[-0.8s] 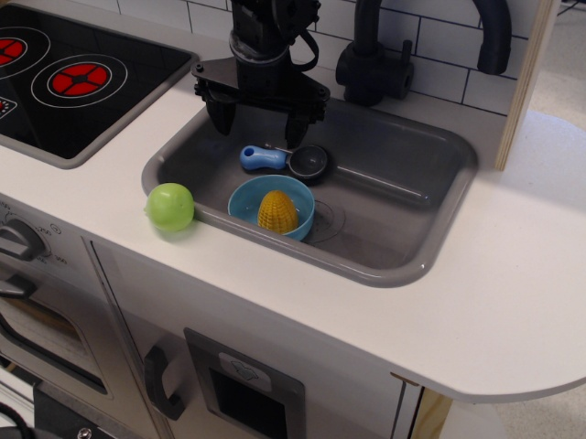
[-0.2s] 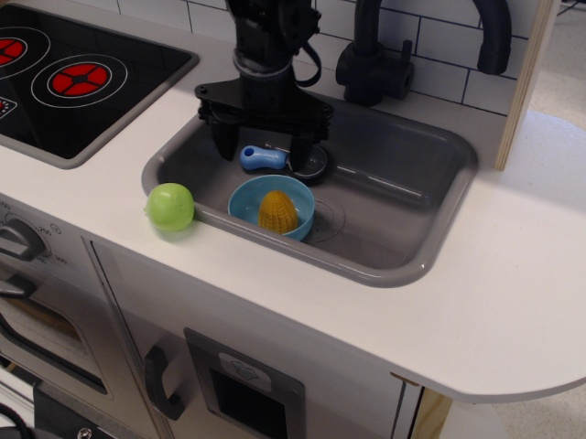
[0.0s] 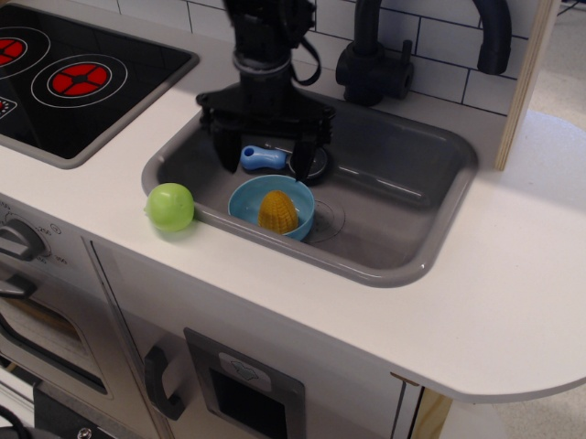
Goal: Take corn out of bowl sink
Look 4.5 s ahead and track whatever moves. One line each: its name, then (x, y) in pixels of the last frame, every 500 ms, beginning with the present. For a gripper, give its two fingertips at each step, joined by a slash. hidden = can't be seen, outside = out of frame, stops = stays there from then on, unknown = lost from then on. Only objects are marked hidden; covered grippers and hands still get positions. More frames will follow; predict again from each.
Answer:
yellow toy corn: (277, 214) (277, 214) (277, 214) (277, 214) (273, 201) (268, 177) (287, 151) (341, 173) (361, 191) (366, 198)
black robot gripper: (232, 172)/(299, 181) (223, 195)/(291, 202) (231, 211)/(298, 218) (238, 219)/(303, 226) (241, 208)/(299, 214) (243, 185)/(293, 190) (262, 160)/(313, 164) (318, 181)/(366, 185) (335, 198)/(387, 205) (334, 210)/(397, 219)

